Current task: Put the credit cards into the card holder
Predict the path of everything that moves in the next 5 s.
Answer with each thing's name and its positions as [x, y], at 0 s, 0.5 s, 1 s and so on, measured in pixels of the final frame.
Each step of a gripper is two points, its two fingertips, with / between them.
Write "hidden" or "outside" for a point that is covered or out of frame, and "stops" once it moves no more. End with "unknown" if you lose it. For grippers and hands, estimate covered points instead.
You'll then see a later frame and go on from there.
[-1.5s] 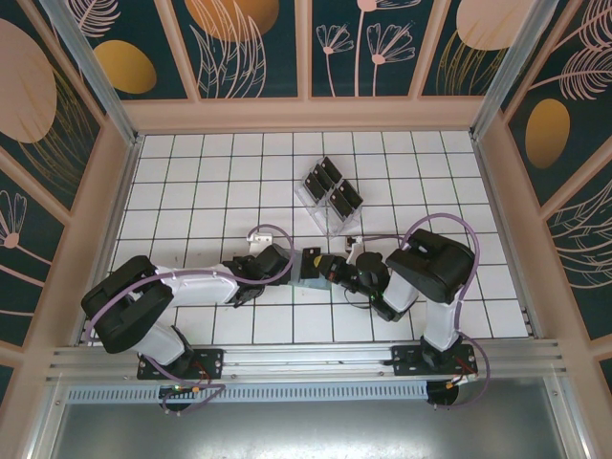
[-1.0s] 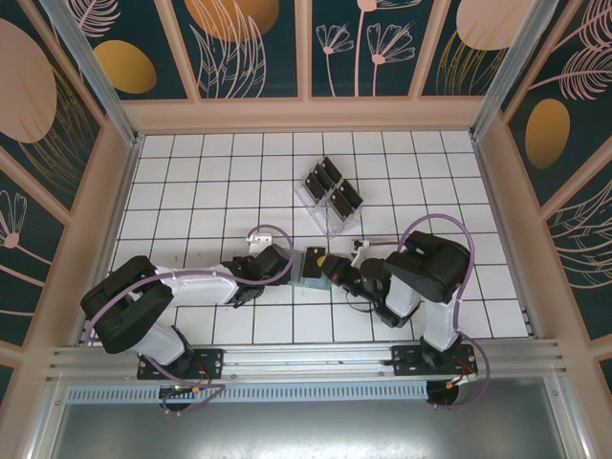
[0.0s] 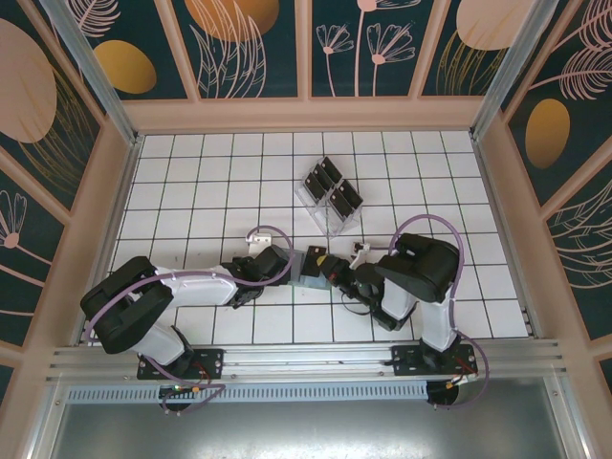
black credit card: [314, 262] [314, 262] [314, 263] [312, 263] [310, 263] [309, 264] [309, 267] [308, 269] [306, 269] stops
robot's right gripper: [321, 258]/[321, 258] [319, 258]/[319, 258] [319, 258]/[319, 258] [320, 260]/[320, 260] [315, 259]/[315, 259] [316, 260]/[316, 260] [315, 263]/[315, 263] [314, 266]/[314, 266] [313, 265]/[313, 265] [307, 264]/[307, 264] [299, 257]/[307, 263]

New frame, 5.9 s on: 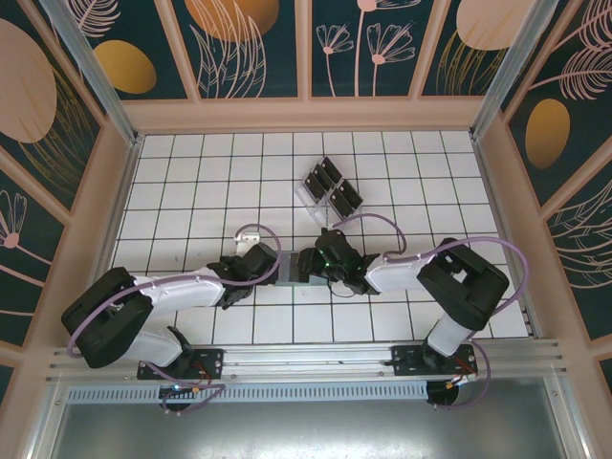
black credit card: [299, 268] [297, 267] [292, 267] stops
robot's left gripper: [235, 261]/[269, 262] [234, 266]/[267, 266] [235, 266]/[268, 266] [235, 266]/[268, 266] [235, 264]/[268, 264] [234, 261]/[268, 261] [234, 262]/[267, 261] [242, 259]/[275, 259] [263, 250]/[293, 249] [266, 257]/[295, 256] [268, 260]/[297, 258]
robot's right gripper: [302, 258]/[312, 261] [302, 258]/[308, 260] [298, 259]/[302, 260] [293, 260]/[299, 262] [289, 254]/[301, 256] [291, 255]/[300, 257] [288, 264]/[297, 266] [292, 251]/[303, 253] [326, 255]/[340, 259] [333, 256]/[339, 258] [332, 257]/[332, 257]

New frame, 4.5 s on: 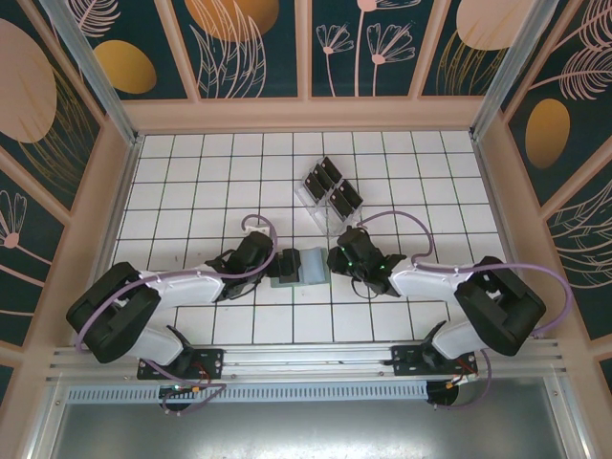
green card holder wallet: [299, 267] [297, 267] [301, 265] [307, 264] [313, 264] stops
robot's left gripper: [266, 257]/[295, 256] [268, 260]/[297, 258] [276, 251]/[303, 249] [317, 244]/[343, 245] [322, 253]/[348, 252] [299, 215]/[327, 212] [264, 236]/[295, 236] [259, 248]/[290, 251] [261, 250]/[292, 254] [270, 245]/[300, 250] [272, 245]/[302, 251]
robot's right gripper: [333, 256]/[339, 258] [332, 257]/[332, 257] [329, 258]/[330, 258] [342, 250]/[351, 253] [359, 254]/[366, 257] [332, 261]/[336, 262] [319, 263]/[319, 263] stops

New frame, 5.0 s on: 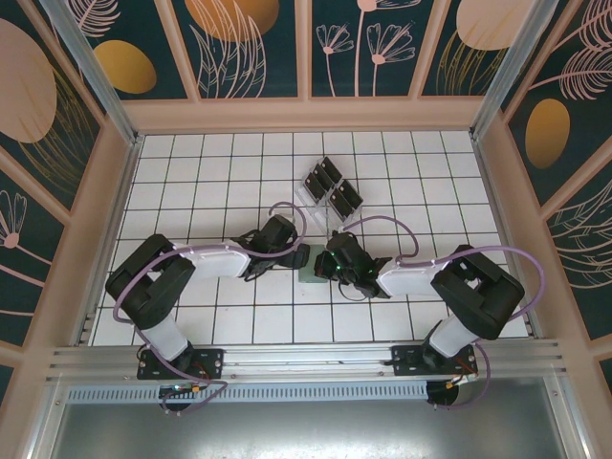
robot's right gripper: [318, 262]/[318, 262] [323, 248]/[330, 250] [329, 251]/[337, 253] [334, 251]/[334, 251] [327, 249]/[327, 249] [318, 250]/[319, 250] stops

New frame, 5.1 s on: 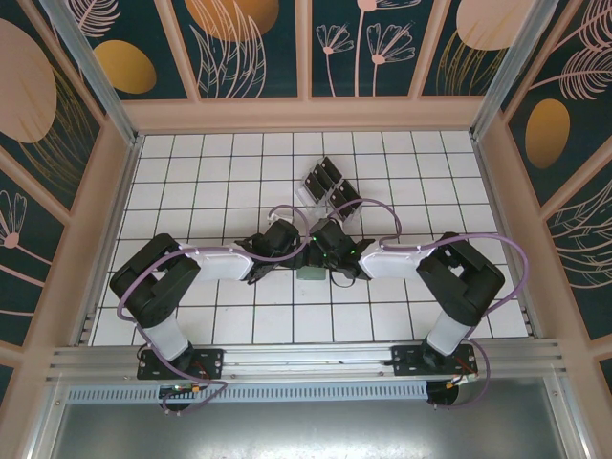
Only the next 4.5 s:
robot's left gripper: [269, 243]/[300, 249] [267, 244]/[298, 248] [252, 239]/[284, 236] [251, 240]/[283, 236] [250, 241]/[283, 237] [234, 214]/[268, 208] [168, 190]/[205, 180] [161, 218]/[195, 211] [166, 215]/[200, 211] [164, 208]/[199, 203]
robot's right gripper: [315, 252]/[315, 252] [313, 252]/[313, 252] [312, 253]/[312, 253] [310, 259]/[310, 259] [309, 258]/[309, 258] [294, 232]/[320, 232] [407, 175]/[438, 193] [444, 211]/[473, 231] [422, 208]/[454, 218] [417, 205]/[449, 212]

